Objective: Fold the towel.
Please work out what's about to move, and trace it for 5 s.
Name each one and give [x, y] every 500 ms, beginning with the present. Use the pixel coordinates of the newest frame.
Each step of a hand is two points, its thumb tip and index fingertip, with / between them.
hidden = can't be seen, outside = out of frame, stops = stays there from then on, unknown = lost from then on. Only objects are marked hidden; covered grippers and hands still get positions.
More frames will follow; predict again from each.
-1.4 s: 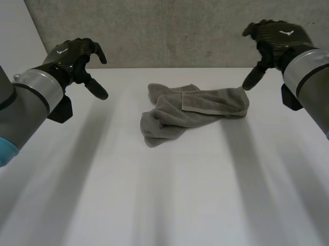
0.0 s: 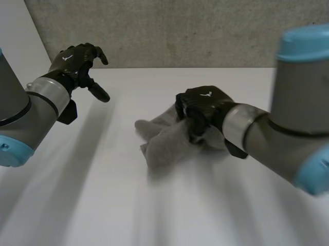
gray towel: [181, 135] [189, 158] [189, 158] [192, 155] [204, 150] [215, 146] [218, 143] [218, 144] [217, 145] [232, 97] [172, 113]
left robot hand: [107, 99]/[106, 64] [138, 163]/[145, 132] [148, 205]/[155, 177] [157, 200]/[163, 170] [171, 198]/[178, 167] [184, 198]/[191, 165] [185, 202]/[192, 170] [167, 203]/[172, 175] [169, 198]/[173, 187] [133, 111]/[138, 99] [99, 57]/[103, 47]
right robot hand: [193, 140]/[180, 118] [220, 142]/[188, 98] [200, 158]/[178, 132] [211, 130]/[201, 116] [250, 122]/[242, 108] [284, 114]/[277, 100] [293, 108]/[287, 95] [293, 108]/[286, 94] [293, 109]/[286, 95] [312, 59]/[308, 41] [247, 65]/[239, 48]

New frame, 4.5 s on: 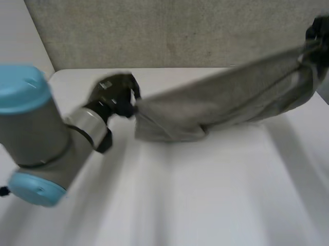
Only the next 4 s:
gray towel: [232, 97] [172, 113] [172, 35] [169, 95] [168, 120] [166, 123] [165, 124] [164, 126] [163, 127]
left robot hand: [133, 111]/[138, 99] [99, 57]/[103, 47] outside [113, 140]/[119, 133] [109, 140]/[120, 128] [112, 125]/[121, 110] [116, 130]/[125, 114] [106, 143]/[118, 128] [98, 149]/[112, 135]
right robot hand: [312, 59]/[308, 41] [247, 65]/[239, 48] outside [250, 126]/[239, 115] [250, 127]/[240, 115] [248, 131]/[239, 118] [246, 136]/[237, 123] [245, 138]/[236, 126] [245, 139]/[235, 127]

